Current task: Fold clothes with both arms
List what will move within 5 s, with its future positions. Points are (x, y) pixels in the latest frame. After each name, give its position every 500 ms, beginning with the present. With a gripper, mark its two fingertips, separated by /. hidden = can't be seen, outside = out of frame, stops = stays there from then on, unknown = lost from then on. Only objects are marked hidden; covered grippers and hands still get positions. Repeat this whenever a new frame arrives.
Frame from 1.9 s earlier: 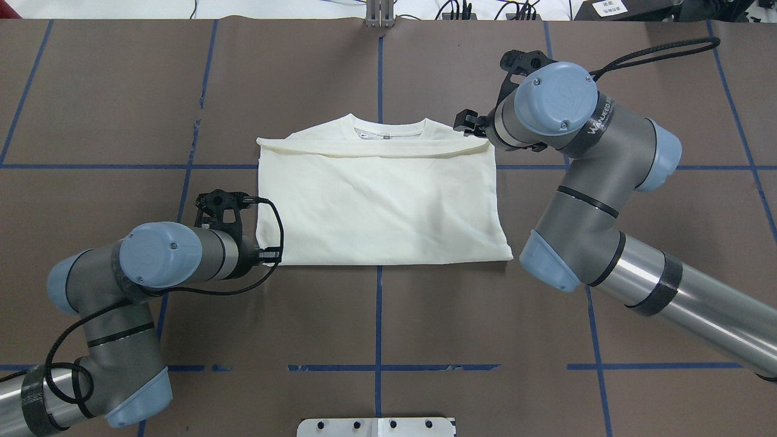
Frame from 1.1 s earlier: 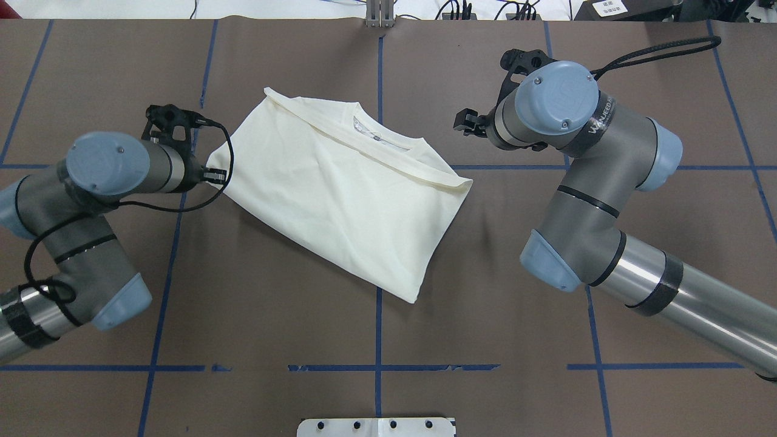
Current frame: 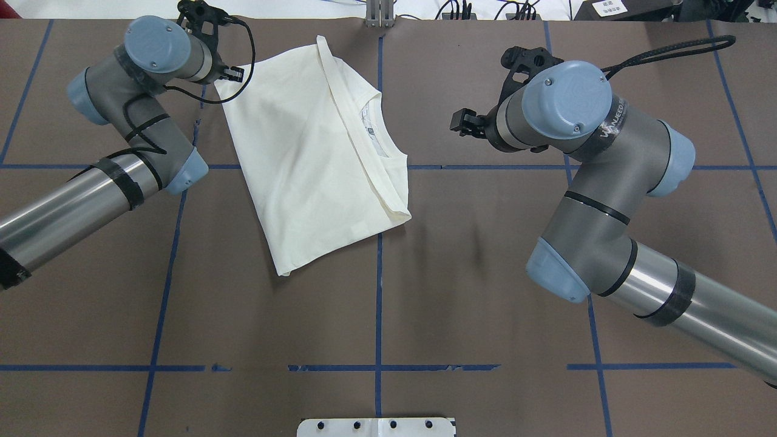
white T-shirt: (313, 155) (313, 155) (313, 155) (313, 155) (313, 155) (313, 155) (313, 155) (318, 158) (333, 169) (358, 193) (384, 216)
robot's left gripper: (218, 73)/(237, 79) (208, 95)/(246, 105) (221, 118)/(259, 123) (221, 123)/(258, 129) (218, 125)/(256, 131) (218, 126)/(255, 131) (216, 127)/(254, 133) (212, 129)/(250, 135) stops
robot's right gripper: (455, 135)/(500, 149) (403, 135)/(438, 151) (385, 149)/(414, 161) (387, 170)/(407, 177) (390, 176)/(409, 182) (395, 180)/(411, 185) (401, 183)/(407, 185) (412, 188)/(412, 188) (442, 241)/(442, 241) (466, 267)/(466, 267) (444, 271)/(481, 271)

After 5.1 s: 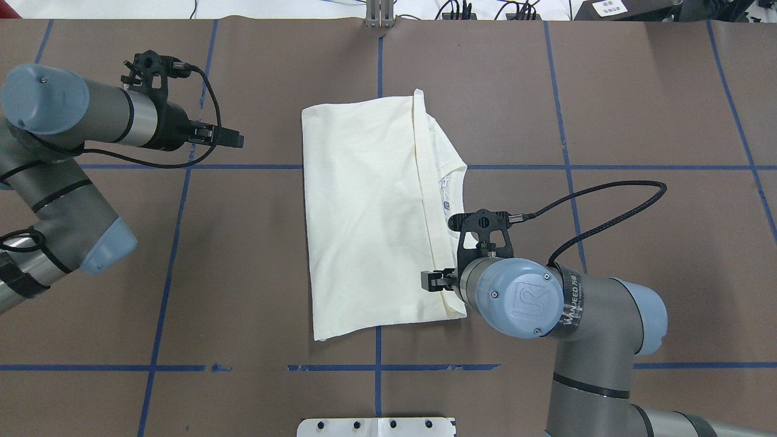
robot's left gripper: (206, 135)/(244, 141) (179, 153)/(222, 162) (169, 161)/(212, 171) (168, 161)/(212, 171) (168, 162)/(212, 171) stops
robot's right gripper: (439, 275)/(484, 273) (431, 290)/(478, 278) (413, 295)/(460, 281) (398, 287)/(443, 263) (400, 305)/(441, 275) (407, 320)/(439, 286) (430, 319)/(457, 285) (448, 314)/(464, 293) (461, 295)/(462, 293) (470, 295)/(473, 291) (481, 317)/(499, 307)

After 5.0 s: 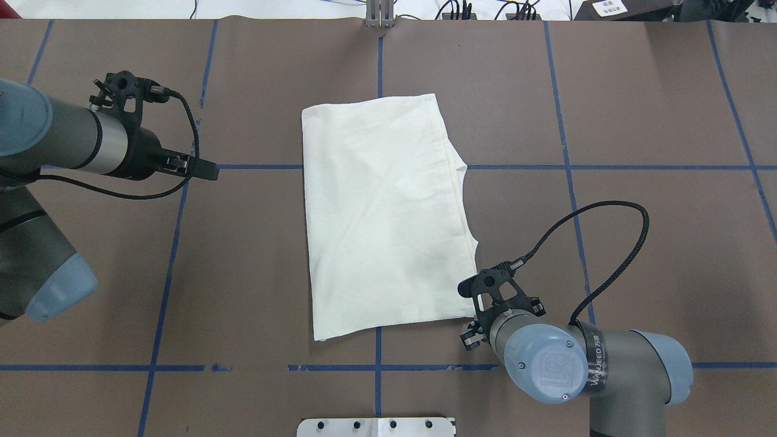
robot's left gripper: (174, 165)/(217, 174) (177, 167)/(220, 175) (220, 215)/(265, 211) (267, 272)/(299, 255) (293, 319)/(317, 302) (307, 331)/(330, 315) (307, 333)/(330, 316) (315, 332)/(337, 316) (317, 331)/(338, 317) (327, 326)/(330, 324) (331, 323)/(332, 323)
robot's right gripper: (481, 317)/(499, 307) (456, 310)/(501, 293) (455, 277)/(499, 279) (472, 249)/(512, 263) (479, 239)/(519, 255) (479, 237)/(519, 253) (479, 237)/(519, 253) (480, 237)/(519, 253) (480, 236)/(520, 253) (480, 237)/(517, 254) (461, 239)/(491, 260)

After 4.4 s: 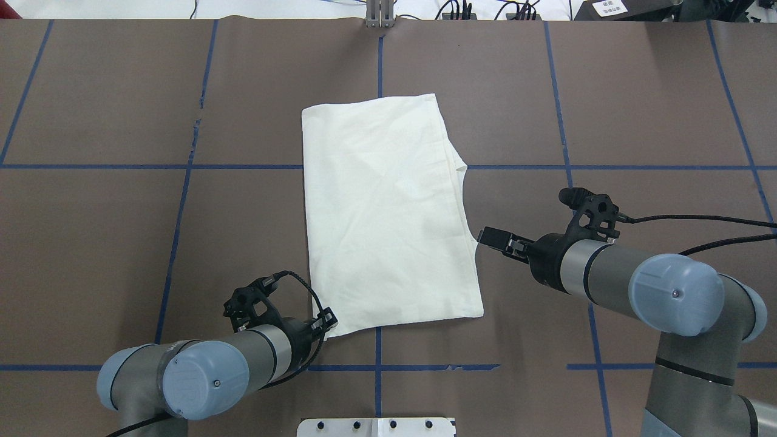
white T-shirt: (386, 216) (386, 216) (386, 216) (386, 216) (386, 216) (386, 216) (386, 216) (386, 215) (386, 215) (374, 260) (370, 269)
robot's left gripper: (325, 327)/(332, 323) (330, 323)/(331, 323) (331, 322)/(332, 322) (330, 317)/(331, 317) (331, 317)/(332, 317) (331, 318)/(332, 317) (332, 318)/(332, 317) (332, 318)/(332, 317) (333, 316)/(334, 316) (306, 335)/(307, 334) (295, 322)/(296, 322)
robot's right gripper: (480, 237)/(518, 254) (464, 237)/(495, 257) (453, 268)/(483, 292) (447, 287)/(479, 314) (446, 291)/(475, 317) (446, 293)/(471, 317) (443, 293)/(465, 315) (449, 301)/(452, 304) (443, 295)/(445, 297) (455, 320)/(458, 322) (447, 308)/(449, 311)

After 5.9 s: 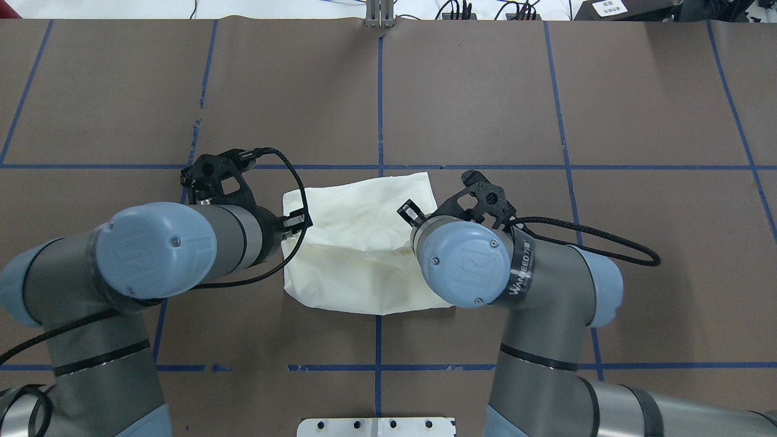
white T-shirt: (368, 245) (367, 237) (367, 233) (366, 231) (365, 228) (365, 228) (365, 228) (365, 228) (365, 228) (361, 229) (354, 234)
robot's left gripper: (292, 215)/(293, 215) (293, 187)/(294, 187) (291, 181)/(292, 181) (282, 184)/(308, 180) (259, 183)/(306, 181) (258, 183)/(305, 182) (259, 187)/(305, 185) (272, 212)/(315, 211) (285, 246)/(321, 244) (305, 250)/(306, 250) (287, 259)/(287, 259)
robot's right gripper: (417, 215)/(419, 217) (416, 197)/(417, 198) (417, 191)/(419, 193) (396, 185)/(422, 201) (381, 211)/(424, 225) (401, 197)/(442, 207) (426, 149)/(466, 160) (430, 123)/(472, 135) (432, 123)/(474, 135) stops

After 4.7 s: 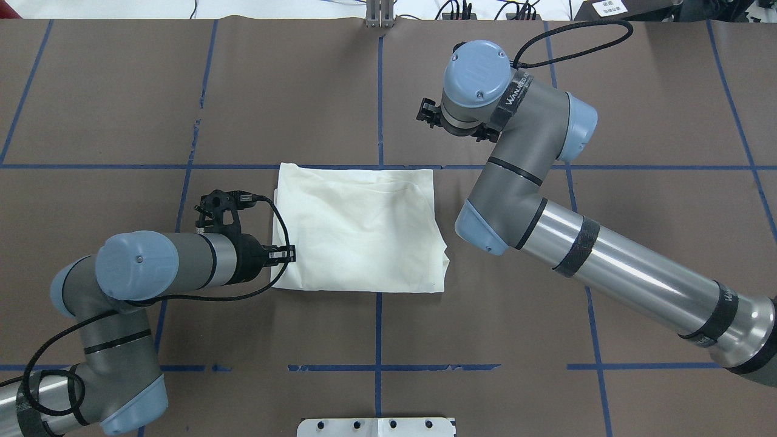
white T-shirt: (358, 229) (351, 238) (346, 243) stops
robot's left gripper: (296, 253)/(296, 253) (288, 271)/(289, 270) (286, 285)/(287, 285) (267, 291)/(295, 289) (268, 299)/(306, 295) (298, 298)/(332, 290) (287, 303)/(326, 293) (278, 306)/(317, 296) (279, 306)/(319, 297) (241, 282)/(288, 285) (91, 177)/(141, 202)
robot's right gripper: (434, 124)/(477, 136) (437, 126)/(479, 138) (437, 126)/(480, 138) (437, 126)/(479, 138) (438, 127)/(481, 139) (439, 128)/(482, 140) (439, 128)/(482, 141) (439, 129)/(482, 142) (441, 131)/(484, 143) (500, 128)/(548, 131) (684, 114)/(733, 99)

